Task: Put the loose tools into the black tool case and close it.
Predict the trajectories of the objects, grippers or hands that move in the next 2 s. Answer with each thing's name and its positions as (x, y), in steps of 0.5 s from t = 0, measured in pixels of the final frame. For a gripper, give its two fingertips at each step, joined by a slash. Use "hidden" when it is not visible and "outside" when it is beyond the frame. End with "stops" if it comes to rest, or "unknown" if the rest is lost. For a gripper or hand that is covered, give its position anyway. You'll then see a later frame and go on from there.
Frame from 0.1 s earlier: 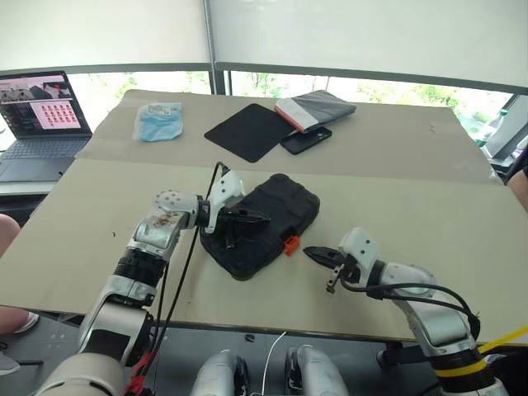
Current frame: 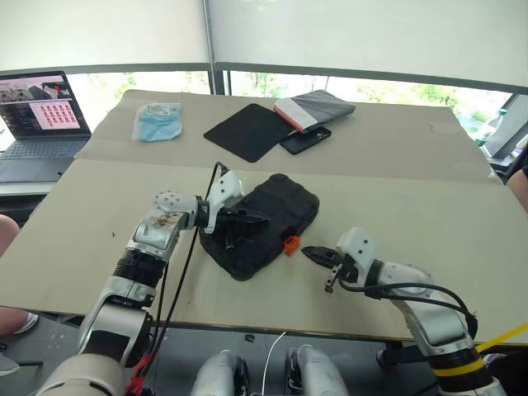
right gripper: (301, 251)/(303, 248) (291, 253)/(293, 250) (284, 253)/(285, 251) (290, 250)/(291, 247) (285, 246)/(287, 243)

